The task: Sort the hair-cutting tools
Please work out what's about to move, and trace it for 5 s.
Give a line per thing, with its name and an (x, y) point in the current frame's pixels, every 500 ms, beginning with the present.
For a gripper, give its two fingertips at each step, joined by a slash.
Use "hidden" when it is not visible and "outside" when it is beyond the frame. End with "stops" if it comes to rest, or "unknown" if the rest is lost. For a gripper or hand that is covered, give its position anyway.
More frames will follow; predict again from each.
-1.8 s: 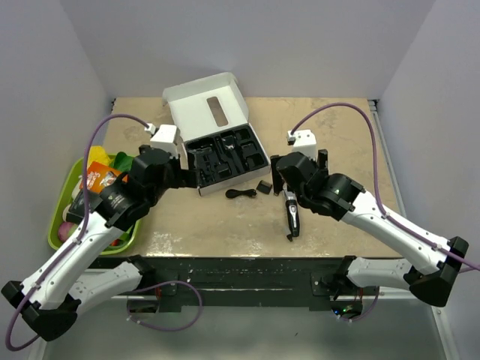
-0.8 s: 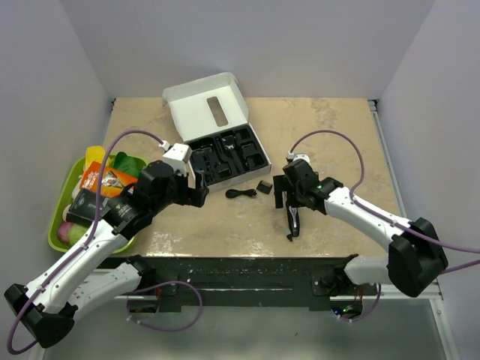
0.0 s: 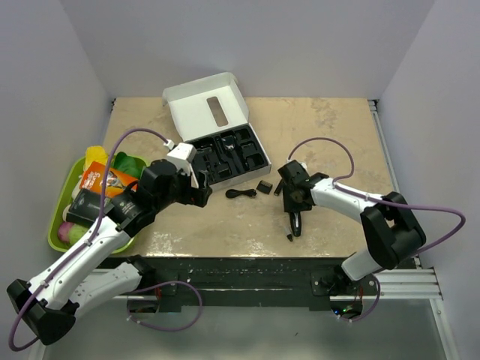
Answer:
black and silver hair trimmer: (294, 211) (295, 192) (266, 172) (239, 157) (237, 155) stops
robot's right gripper: (289, 210)/(298, 209) (293, 199)/(302, 198) (260, 158)/(269, 157) (229, 156)/(237, 153) (230, 150)/(238, 148) (231, 149)/(239, 146) (232, 149)/(240, 146) (229, 151)/(242, 147) (228, 140)/(239, 136) (235, 143)/(235, 143) (237, 157)/(237, 157)

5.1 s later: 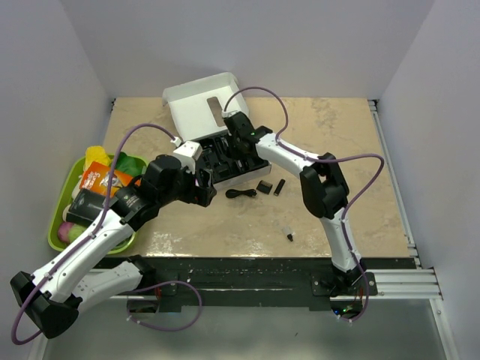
robot's left gripper: (190, 183)/(215, 191) (190, 183)/(215, 191) (188, 182)/(213, 190) (185, 183)/(210, 191) (184, 185)/(209, 193) (184, 185)/(208, 194) (180, 186)/(206, 190) stops
robot's right gripper: (236, 156)/(236, 156) (237, 157)/(237, 157) (261, 168)/(275, 165) (277, 177)/(290, 180) (276, 185)/(287, 189) (281, 187)/(282, 188) (268, 152)/(270, 152) (233, 149)/(235, 149) (219, 142)/(222, 141) (218, 146)/(220, 145) (218, 147)/(225, 143)

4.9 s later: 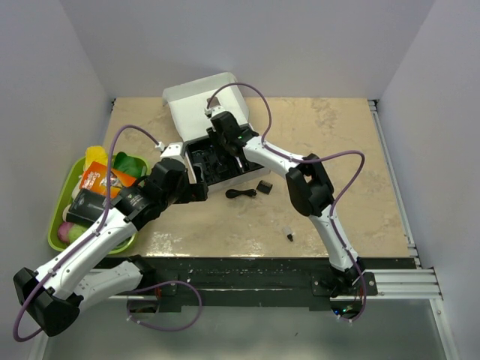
robot's left gripper: (179, 190)/(206, 188) (179, 190)/(206, 188) (179, 190)/(206, 188) (179, 189)/(206, 188) (179, 189)/(206, 187) (180, 187)/(207, 186) (178, 185)/(205, 184) (176, 191)/(202, 191) (178, 199)/(203, 200) stops
robot's right gripper: (217, 147)/(224, 144) (219, 145)/(224, 143) (221, 140)/(221, 140) (220, 139)/(220, 139) (220, 146)/(220, 146) (220, 146)/(220, 146) (241, 150)/(246, 148) (283, 206)/(292, 205) (289, 227)/(298, 227) (285, 232)/(293, 232) (282, 230)/(286, 231)

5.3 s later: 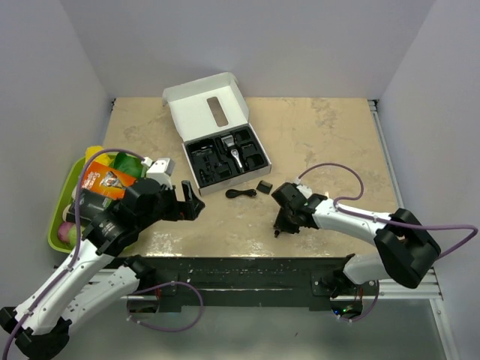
small clear oil bottle with black cap: (279, 229) (260, 218) (253, 212) (256, 215) (259, 217) (260, 219) (261, 220) hidden hidden hidden (264, 208)
robot's left gripper: (178, 202)/(203, 203) (176, 205)/(201, 206) (175, 206)/(199, 208) (174, 208)/(198, 209) (173, 209)/(198, 209) (173, 210)/(197, 210) (173, 210)/(197, 210) (172, 210)/(197, 210) (173, 210)/(198, 211) (181, 210)/(204, 210) (203, 217)/(222, 217)
robot's right gripper: (276, 228)/(280, 229) (259, 215)/(263, 219) (248, 194)/(260, 201) (248, 192)/(264, 181) (262, 211)/(266, 207) (268, 227)/(268, 227) (258, 225)/(258, 225) (251, 211)/(251, 211) (258, 200)/(258, 200) (261, 195)/(262, 195) (268, 165)/(287, 165)

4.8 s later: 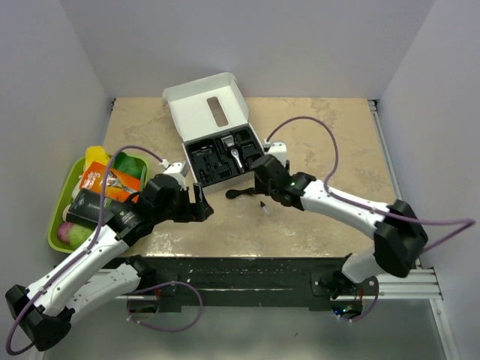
small clear oil bottle with black cap: (265, 208) (262, 209) hidden hidden hidden (262, 209) (262, 209) (243, 200) hidden (205, 178) (204, 177)
robot's left gripper: (191, 210)/(212, 210) (221, 229)/(237, 228) (252, 214)/(265, 210) (259, 216)/(272, 211) (259, 211)/(271, 205) (259, 210)/(267, 206) (261, 210)/(265, 208) (250, 202)/(254, 200) (212, 184)/(217, 182) (203, 178)/(207, 177) (199, 175)/(204, 174)
robot's right gripper: (260, 183)/(276, 182) (277, 169)/(297, 170) (287, 174)/(308, 176) (298, 176)/(321, 180) (298, 176)/(320, 180) (296, 176)/(318, 180) (297, 177)/(319, 181) (295, 178)/(317, 182) (292, 180)/(312, 183) (291, 183)/(312, 187) (290, 187)/(310, 190)

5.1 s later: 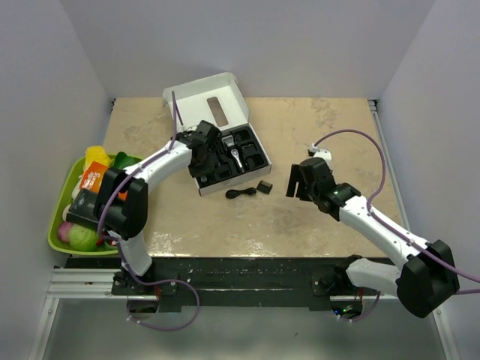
robot's left gripper: (200, 175)/(204, 174) (201, 175)/(205, 174) (199, 177)/(205, 176) (198, 176)/(207, 174) (188, 166)/(204, 160) (160, 170)/(185, 160) (154, 183)/(181, 173) stops
robot's right gripper: (290, 188)/(310, 190) (288, 188)/(309, 191) (287, 188)/(309, 191) (286, 189)/(308, 191) (261, 185)/(282, 184) (233, 180)/(233, 180) (205, 178)/(205, 178) (199, 169)/(199, 169) (201, 173)/(201, 173) (204, 171)/(204, 171) (217, 163)/(234, 156)

